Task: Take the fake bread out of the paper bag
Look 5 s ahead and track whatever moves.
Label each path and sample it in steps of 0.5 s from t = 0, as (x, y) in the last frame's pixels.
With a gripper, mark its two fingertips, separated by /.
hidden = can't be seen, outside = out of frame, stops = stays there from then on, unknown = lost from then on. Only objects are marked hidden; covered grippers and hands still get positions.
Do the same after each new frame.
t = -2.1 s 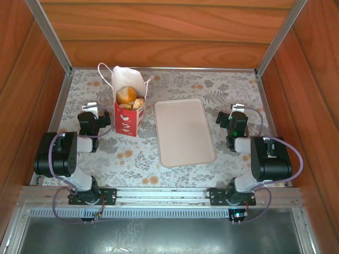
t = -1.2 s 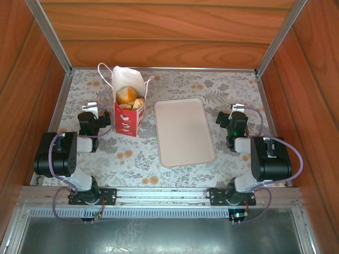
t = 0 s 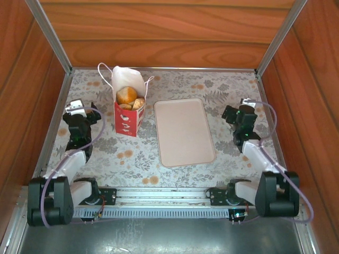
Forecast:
beige tray: (184, 132) (184, 132) (184, 132) (184, 132) (184, 132) (183, 131) (182, 130) (182, 130) (182, 130) (180, 128) (179, 125)
robot's left gripper: (72, 108)/(92, 103) (67, 110)/(86, 102) stops
robot's right gripper: (229, 107)/(247, 113) (217, 126)/(233, 134) (211, 156)/(221, 163) (205, 159)/(214, 166) (208, 160)/(212, 163) (213, 151)/(214, 151) (220, 147)/(220, 147) (207, 144)/(215, 147) (200, 158)/(210, 166) (197, 157)/(202, 161) (198, 152)/(200, 154)

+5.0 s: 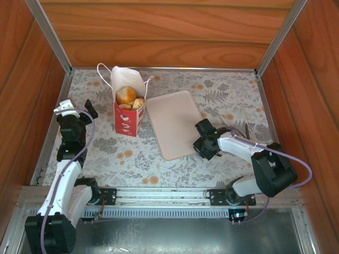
beige tray: (179, 125) (175, 123) (175, 121) (181, 117) (182, 115) (182, 112) (182, 111) (182, 111) (182, 111) (180, 111) (177, 112)
round golden bread roll: (126, 96) (120, 98) stops
robot's left gripper: (68, 108)/(88, 100) (68, 109)/(88, 101) (69, 109)/(89, 101) (71, 108)/(91, 101) (72, 107)/(92, 101) (63, 99)/(82, 88) (71, 97)/(88, 84) (92, 96)/(109, 88) (92, 98)/(112, 89) (96, 99)/(113, 92) (97, 94)/(110, 89)
robot's right gripper: (198, 151)/(200, 153) (201, 144)/(201, 145) (202, 142)/(202, 143) (205, 144)/(205, 144) (196, 133)/(198, 140) (199, 135)/(205, 146) (206, 105)/(219, 113) (198, 108)/(214, 115) (195, 112)/(210, 120) (193, 115)/(207, 122) (191, 119)/(206, 126)

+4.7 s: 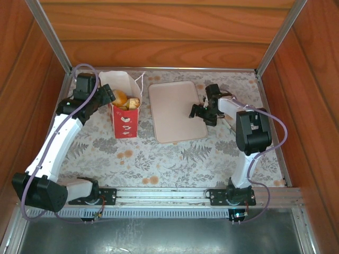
red and white paper bag: (123, 104) (123, 104) (123, 103) (117, 100) stops
white-tipped metal tongs: (240, 131) (240, 131) (240, 131) (240, 131) (240, 131) (240, 131) (240, 131) (231, 130) (229, 130) (225, 130) (221, 129)
round golden bread roll: (118, 98) (118, 98) (118, 98) (114, 94) (112, 91) (115, 91) (116, 90) (117, 91) stops
robot's left gripper: (96, 97)/(111, 91) (97, 92)/(107, 88) (102, 88)/(105, 87) (105, 81)/(105, 81) (105, 76)/(105, 76) (110, 75)/(110, 75) (111, 75)/(111, 75) stops
robot's right gripper: (189, 117)/(204, 124) (195, 114)/(212, 121) (204, 108)/(221, 115) (232, 119)/(249, 130) (246, 124)/(259, 138) (243, 125)/(256, 138) (236, 128)/(248, 141) (223, 130)/(235, 142) (221, 134)/(236, 143) (227, 134)/(236, 138) (227, 133)/(231, 134)

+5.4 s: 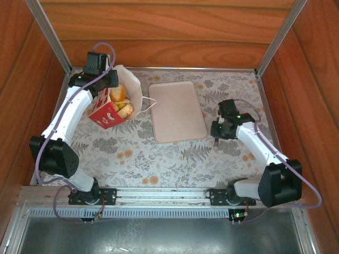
red and white paper bag: (117, 98) (117, 99) (117, 99) (117, 99) (117, 99) (117, 99) (117, 100) (119, 100) (120, 101) (123, 103) (127, 106)
white-tipped metal tongs: (218, 129) (202, 143) (197, 143) (195, 139) (195, 137) (197, 139) (190, 132) (180, 121) (170, 110) (164, 112) (158, 117)
round golden bread roll: (118, 93) (118, 94) (118, 94) (118, 94) (118, 94) (118, 94) (119, 94) (120, 94) (122, 93) (126, 95) (131, 97)
robot's left gripper: (112, 77)/(112, 77) (112, 78)/(112, 78) (112, 78)/(112, 78) (112, 78)/(112, 78) (112, 78)/(112, 78) (112, 78)/(112, 78) (114, 80)/(114, 80) (118, 79)/(118, 79) (119, 78)/(119, 78) (122, 79)/(122, 79) (129, 84)/(129, 84)
robot's right gripper: (214, 133)/(218, 134) (198, 150)/(202, 150) (192, 148)/(199, 149) (187, 144)/(201, 145) (189, 140)/(199, 141) (195, 145)/(198, 145) (185, 124)/(188, 124) (172, 115)/(178, 115) (167, 116)/(175, 116) (163, 120)/(171, 118) (153, 122)/(160, 122)

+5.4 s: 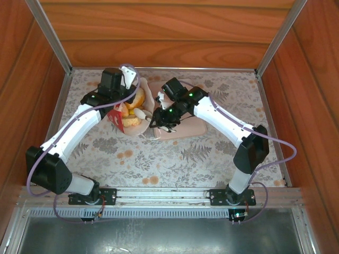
white-tipped metal tongs: (154, 120) (151, 116) (148, 112) (146, 110) (149, 110) (158, 110) (173, 108) (189, 103) (176, 105) (171, 104) (169, 103)
round golden bread roll: (135, 98) (136, 98) (138, 98) (138, 98) (138, 96) (143, 95) (159, 90) (178, 83) (164, 93) (160, 94) (160, 95)
robot's left gripper: (134, 86)/(134, 86) (136, 87)/(136, 87) (137, 88)/(137, 88) (136, 88)/(136, 88) (133, 84)/(133, 84) (130, 80)/(130, 80) (128, 80)/(128, 80) (126, 79)/(126, 80) stops
robot's right gripper: (151, 126)/(158, 127) (148, 122)/(158, 124) (145, 117)/(157, 120) (143, 114)/(154, 116) (146, 114)/(154, 115) (153, 115)/(161, 116) (168, 117)/(176, 117) (188, 109)/(197, 109) (176, 111)/(185, 109) (172, 110)/(181, 106) (170, 110)/(179, 105)

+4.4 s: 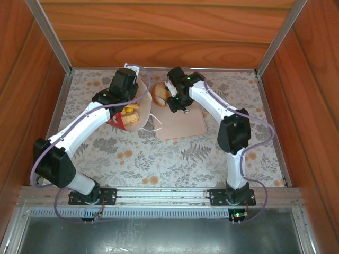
white-tipped metal tongs: (172, 104) (169, 104) (167, 102) (169, 103) (177, 103) (175, 109) (160, 121) (152, 122) (149, 121) stops
robot's right gripper: (172, 110)/(181, 106) (171, 110)/(179, 106) (168, 109)/(177, 104) (170, 111)/(181, 106) (179, 109)/(190, 105) (172, 119)/(184, 114) (157, 133)/(166, 126) (151, 131)/(160, 125) stops

